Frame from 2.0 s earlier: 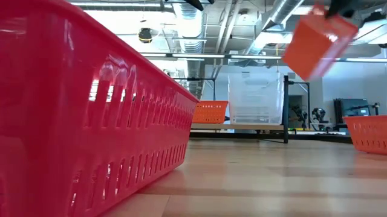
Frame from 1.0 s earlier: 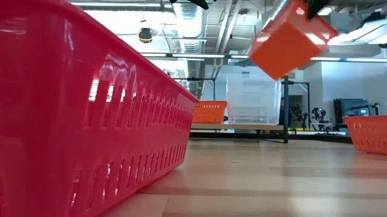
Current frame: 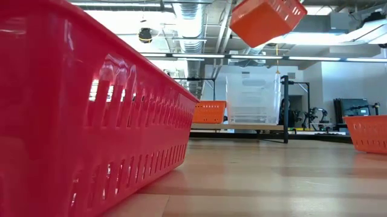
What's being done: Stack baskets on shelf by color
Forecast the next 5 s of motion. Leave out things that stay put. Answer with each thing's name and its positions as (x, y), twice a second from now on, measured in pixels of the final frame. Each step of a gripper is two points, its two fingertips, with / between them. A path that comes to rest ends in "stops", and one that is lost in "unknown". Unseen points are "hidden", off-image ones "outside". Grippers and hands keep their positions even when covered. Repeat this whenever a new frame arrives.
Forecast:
orange plastic basket: (268, 15) (264, 17) (250, 26) (245, 31) (244, 28) (244, 26) (243, 24) (237, 23) (226, 28) (214, 38) (202, 49)
left gripper: outside outside outside (218, 5)/(231, 0) (219, 8)/(229, 3) (219, 11)/(228, 6) (219, 13)/(225, 8) (215, 10)/(219, 7) (213, 15)/(217, 13) (212, 25)/(216, 24) (210, 34)/(214, 35)
right gripper: outside outside (264, 4)/(266, 2) (257, 11)/(260, 9) outside outside outside outside outside outside outside

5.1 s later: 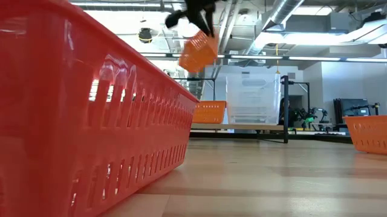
orange plastic basket: (200, 51) (205, 80) (202, 89) (203, 100) (206, 101) stops
left gripper: (210, 36)/(214, 37) (213, 64)/(218, 66) (210, 76)/(214, 79) (212, 90)/(218, 92) (216, 79)/(226, 77) (208, 71)/(215, 70) (207, 76)/(210, 75) (206, 79)/(209, 78) (205, 84)/(208, 84) stops

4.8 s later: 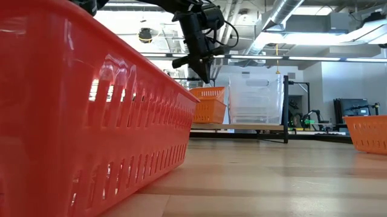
left gripper: (206, 84)/(209, 83) (203, 85)/(206, 84) (203, 85)/(206, 84) (204, 89)/(207, 88) (208, 90)/(211, 89) (203, 92)/(207, 91) (202, 92)/(206, 91) (203, 101)/(207, 100) (205, 107)/(208, 106) stops

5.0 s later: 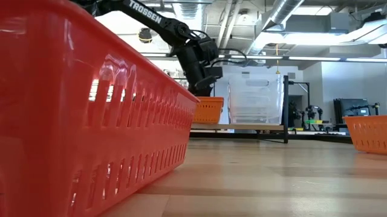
orange plastic basket: (374, 134) (374, 134) (374, 134) (374, 134) (374, 134) (374, 134) (374, 134) (374, 134) (374, 134) (374, 134) (349, 134)
left gripper: (204, 107)/(209, 106) (213, 107)/(216, 106) (215, 83)/(218, 81) (217, 64)/(220, 63) (218, 46)/(221, 45) (225, 38)/(228, 37) (229, 38)/(232, 37) stops
right gripper: outside outside outside outside (384, 54)/(386, 53) (386, 63)/(386, 62) (386, 79)/(386, 78) (386, 88)/(386, 87) (386, 92)/(386, 90) (386, 112)/(386, 111) (340, 126)/(363, 124)

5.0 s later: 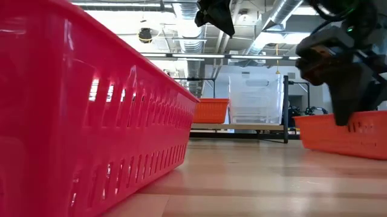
orange plastic basket: (349, 134) (348, 134) (346, 134) (337, 102) (311, 68) (284, 43) (266, 41) (251, 39) (245, 39) (239, 53) (214, 63)
left gripper: (232, 37)/(235, 35) (232, 37)/(234, 35) (232, 37)/(234, 35) (222, 42)/(225, 40) (231, 36)/(236, 33) (241, 29)/(247, 25) (231, 35)/(240, 28) (219, 41)/(232, 34) (216, 40)/(224, 35) (216, 59)/(222, 58) (196, 68)/(201, 66)
right gripper: (340, 126)/(363, 124) (354, 130)/(371, 127) (368, 133)/(378, 130) (361, 96)/(368, 92) (336, 61)/(340, 58) (309, 37)/(313, 33) (291, 39)/(294, 35) (276, 36)/(279, 33) (271, 30)/(274, 27) outside outside

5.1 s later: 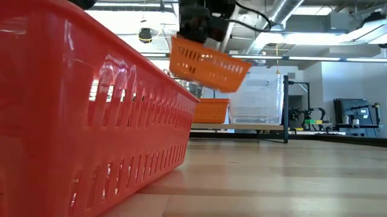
orange plastic basket: (208, 64) (205, 37) (209, 41) (212, 71) (213, 87) (211, 93) (210, 104) stops
left gripper: (191, 69)/(196, 67) (186, 37)/(190, 36) (188, 38)/(192, 38) (193, 73)/(197, 72) (192, 91)/(196, 90) (189, 92)/(195, 90) (185, 87)/(198, 86) (175, 55)/(189, 53) (156, 46)/(165, 45) (114, 55)/(123, 54) (93, 64)/(101, 63)

